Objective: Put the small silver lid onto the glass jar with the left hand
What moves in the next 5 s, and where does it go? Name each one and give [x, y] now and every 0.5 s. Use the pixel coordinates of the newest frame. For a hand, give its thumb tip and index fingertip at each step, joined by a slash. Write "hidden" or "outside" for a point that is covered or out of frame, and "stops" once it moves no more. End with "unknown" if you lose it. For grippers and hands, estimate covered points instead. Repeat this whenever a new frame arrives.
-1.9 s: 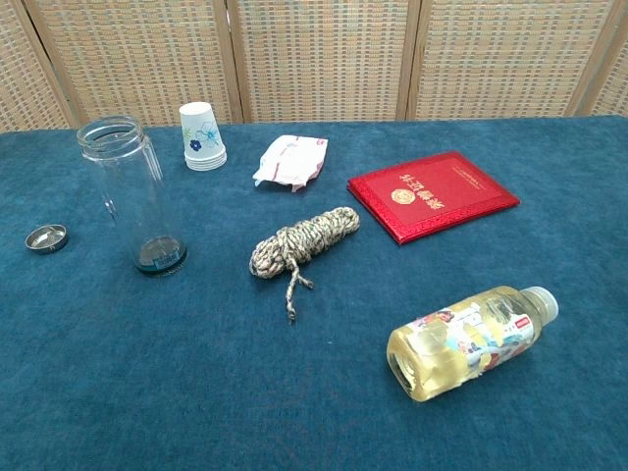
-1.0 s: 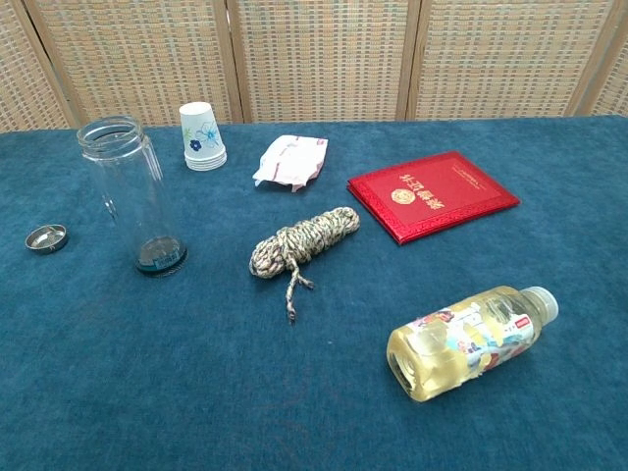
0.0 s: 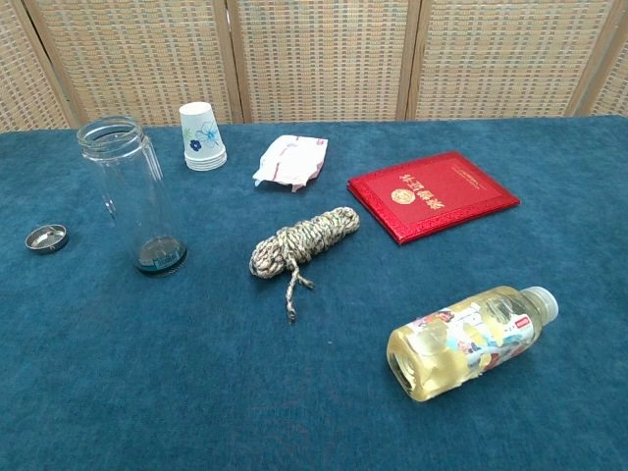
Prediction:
left robot hand: outside outside [0, 202]/[12, 189] [6, 212]/[18, 200] [16, 222]/[26, 212] [33, 225]/[43, 216] [34, 228]/[43, 220] [38, 234]/[46, 227] [41, 234]/[45, 229] [43, 234]/[45, 229] [43, 223]/[45, 218]

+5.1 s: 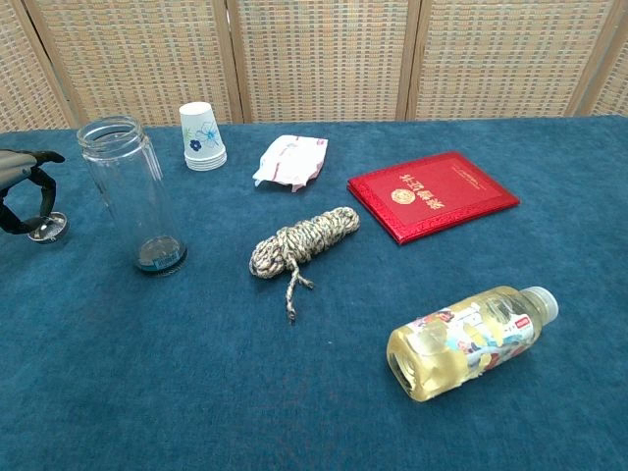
small silver lid: [47, 228] [38, 196] [24, 151] [37, 88] [90, 102] [114, 116] [110, 123] [109, 128] [112, 141] stops
left robot hand: [43, 221]/[45, 215] [33, 186]/[34, 182] [19, 137]/[21, 132] [27, 68]/[30, 63] [83, 84]/[86, 79] [108, 98]/[112, 93] [106, 107]/[110, 103] [104, 107]/[110, 103] [100, 105]/[121, 96] [80, 89]/[113, 59] [42, 78]/[83, 17]

